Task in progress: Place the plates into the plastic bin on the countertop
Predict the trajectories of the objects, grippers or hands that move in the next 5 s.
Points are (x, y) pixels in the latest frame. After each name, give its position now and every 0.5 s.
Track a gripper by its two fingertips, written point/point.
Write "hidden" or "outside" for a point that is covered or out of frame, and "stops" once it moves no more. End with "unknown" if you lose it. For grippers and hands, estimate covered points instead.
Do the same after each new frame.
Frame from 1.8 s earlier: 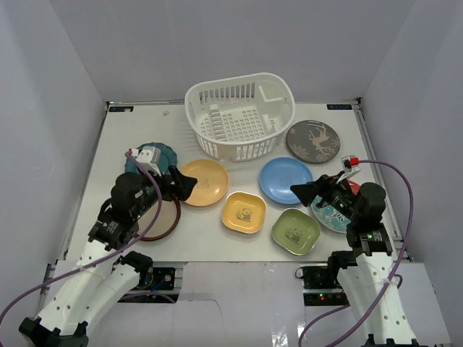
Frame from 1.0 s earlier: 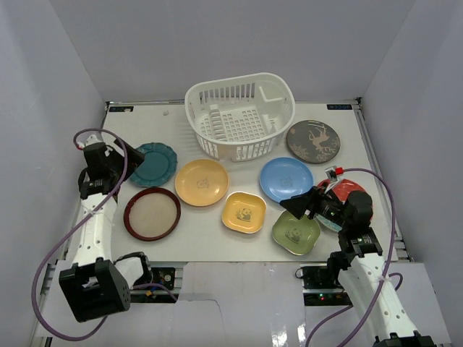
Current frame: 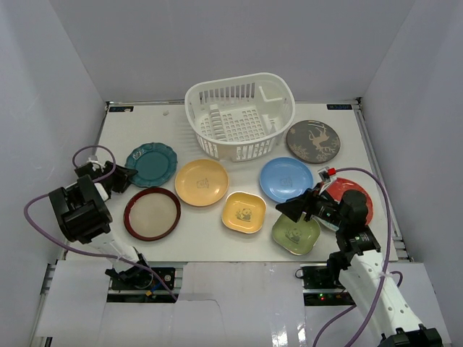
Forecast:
teal scalloped plate: (151, 165) (150, 159) (160, 140) (189, 143) (206, 149) (224, 121) (236, 112) (239, 126) stops
robot's left gripper: (133, 179)/(136, 171) (138, 173)/(138, 172) (125, 152)/(125, 152) (168, 153)/(169, 152) (181, 159)/(184, 154) (186, 166)/(199, 164) (182, 169)/(198, 168) (181, 170)/(198, 168) (180, 169)/(197, 168) (207, 178)/(218, 189) (206, 176)/(218, 187)
robot's right gripper: (276, 205)/(285, 201) (271, 204)/(280, 201) (246, 194)/(255, 188) (222, 148)/(235, 143) (225, 147)/(226, 147) (240, 101)/(242, 101) (247, 104)/(249, 105) (246, 109)/(263, 113) (296, 97)/(302, 99) (334, 140)/(342, 152) (330, 145)/(333, 152)

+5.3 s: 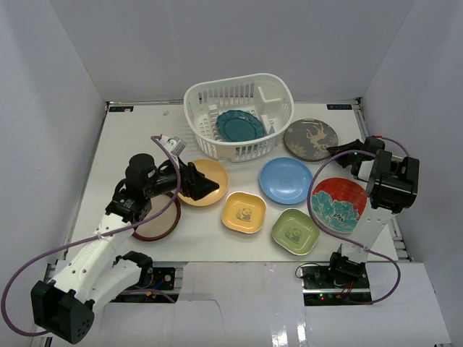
grey deer plate: (310, 140) (337, 115) (284, 126) (265, 139) (230, 108) (230, 113) (240, 126) stops
red plate with teal flower: (341, 205) (341, 205) (341, 205) (341, 205) (341, 205) (341, 205) (341, 205) (341, 205) (341, 205) (339, 200) (336, 190)
round blue plate: (287, 181) (287, 181) (287, 181) (287, 181) (287, 181) (287, 181) (287, 181) (287, 181) (287, 181) (282, 179) (278, 176)
robot's left gripper: (206, 176)/(219, 185) (211, 164)/(224, 168) (230, 141)/(243, 139) (243, 134)/(243, 134) (217, 95)/(217, 95) (214, 111)/(214, 111) (214, 124)/(231, 118) (202, 100)/(225, 98) (206, 148)/(227, 154) (207, 157)/(227, 165) (209, 158)/(229, 166)
robot's right gripper: (330, 149)/(330, 149) (360, 124)/(360, 124) (309, 130)/(310, 131) (285, 142)/(288, 146) (289, 150)/(300, 151) (298, 178)/(312, 182) (320, 187)/(338, 200) (353, 195)/(369, 216) (361, 214)/(373, 237) (350, 207)/(354, 220) (351, 205)/(351, 206)

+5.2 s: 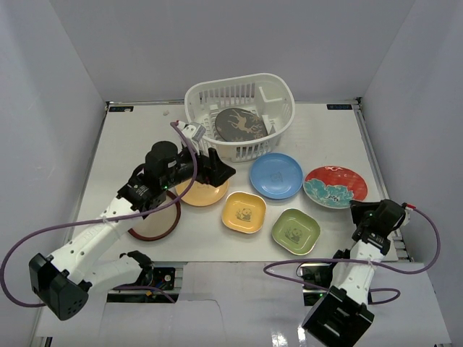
red plate with teal flower: (335, 187) (334, 157) (313, 149) (291, 147) (258, 123) (235, 113) (243, 122) stops
beige plate with maroon rim: (152, 214) (152, 214) (152, 214) (152, 214) (152, 214) (152, 214) (152, 214) (152, 214) (152, 214) (159, 207) (178, 184)
robot's left gripper: (217, 162)/(235, 170) (238, 167)/(252, 171) (263, 157)/(275, 155) (271, 149)/(272, 149) (222, 102)/(223, 101) (224, 126)/(225, 125) (219, 123)/(237, 117) (191, 113)/(213, 110) (169, 152)/(191, 156) (162, 158)/(185, 162) (146, 148)/(168, 154)
robot's right gripper: (353, 201)/(353, 202) (354, 173)/(354, 173) (327, 155)/(327, 155) (314, 155)/(315, 157) (308, 159)/(315, 165) (302, 171)/(312, 175) (268, 192)/(279, 192) (214, 217)/(227, 215) (172, 218)/(184, 219) (172, 216)/(172, 216) (206, 172)/(206, 172)

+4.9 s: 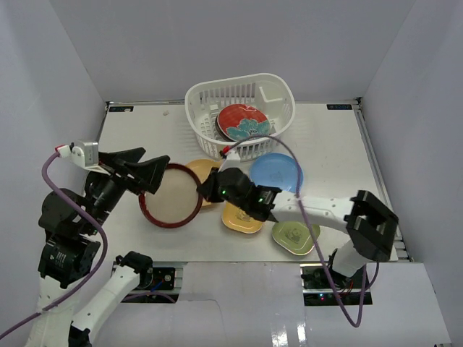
beige plate with maroon rim: (171, 195) (231, 105) (245, 115) (246, 120) stops
round orange plate: (202, 182) (202, 182) (202, 182) (203, 182) (203, 178) (203, 149) (236, 108) (244, 115) (247, 119) stops
round blue plate: (276, 176) (276, 176) (276, 176) (276, 176) (276, 176) (278, 175) (287, 170) (300, 149) (292, 165) (289, 182) (296, 172)
robot's left gripper: (145, 146)/(168, 153) (167, 175)/(185, 170) (172, 196)/(191, 185) (172, 203)/(188, 192) (180, 192)/(180, 192) (173, 159)/(173, 159) (208, 112)/(208, 112) (215, 112)/(225, 109) (190, 105)/(209, 101) (197, 183)/(213, 180) (208, 207)/(224, 206)
robot's right gripper: (199, 187)/(199, 187) (256, 106)/(257, 106) (266, 116)/(267, 117) (260, 111)/(277, 116) (294, 159)/(312, 165) (300, 181)/(309, 184) (313, 176)/(313, 176) (330, 145)/(331, 145) (315, 115)/(315, 115) (315, 153)/(332, 158) (313, 189)/(313, 189)

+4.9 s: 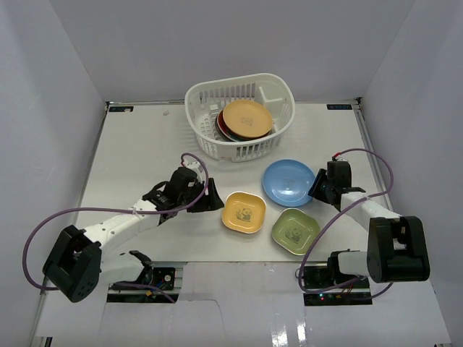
round blue plate: (289, 182) (322, 138) (262, 101) (247, 115) stops
square yellow panda plate: (244, 213) (244, 213) (243, 212) (240, 199) (246, 149) (253, 96) (255, 114) stops
square green panda plate: (296, 231) (296, 231) (296, 231) (296, 231) (296, 231) (296, 231) (295, 230) (285, 209) (264, 127) (257, 109) (256, 114)
robot's left gripper: (207, 206)/(223, 204) (213, 208)/(228, 207) (218, 212)/(229, 211) (220, 207)/(220, 207) (232, 134)/(232, 134) (228, 107)/(228, 107) (222, 108)/(241, 108) (185, 141)/(207, 144) (170, 192)/(191, 195) (173, 191)/(193, 195) (167, 189)/(188, 190)
robot's right gripper: (310, 192)/(317, 194) (347, 150)/(347, 150) (277, 98)/(277, 98) (264, 108)/(280, 112) (289, 179)/(306, 182) (275, 222)/(292, 222) (261, 238)/(281, 231) (269, 225)/(269, 225) (242, 128)/(242, 128) (239, 107)/(239, 107) (230, 118)/(246, 101)

